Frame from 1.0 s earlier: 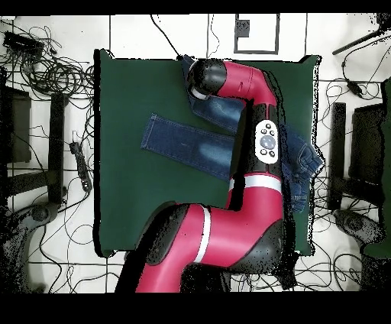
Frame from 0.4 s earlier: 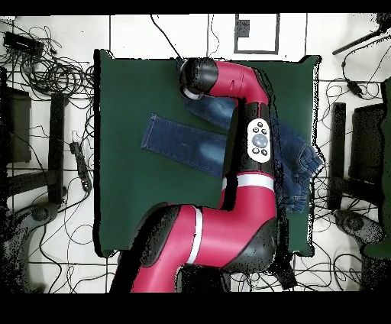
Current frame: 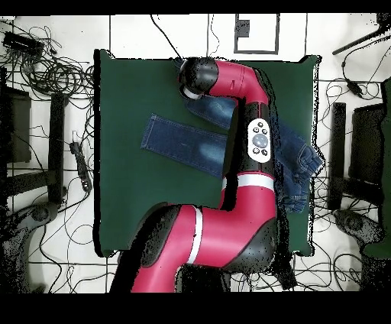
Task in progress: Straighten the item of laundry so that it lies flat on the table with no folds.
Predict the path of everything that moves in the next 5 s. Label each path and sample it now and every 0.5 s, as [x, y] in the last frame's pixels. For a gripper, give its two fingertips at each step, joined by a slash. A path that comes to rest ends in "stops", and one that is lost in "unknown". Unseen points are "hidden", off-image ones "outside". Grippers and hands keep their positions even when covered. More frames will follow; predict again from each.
gripper: [196, 83]/[196, 83] [194, 84]/[194, 84] [187, 91]/[187, 91] [181, 91]/[181, 91] [178, 91]/[178, 91] [176, 92]/[176, 92] [171, 90]/[171, 90] [164, 87]/[172, 93] [158, 89]/[169, 96] [152, 99]/[162, 108] [158, 103]/[168, 112]

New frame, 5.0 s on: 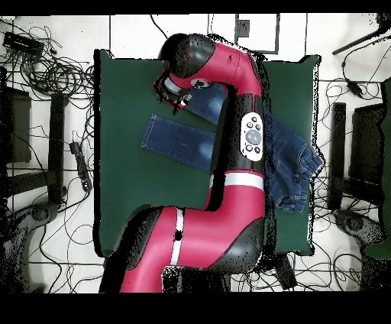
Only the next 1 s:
gripper: [163, 103]/[173, 112] [177, 105]/[187, 113] [188, 110]/[188, 110]

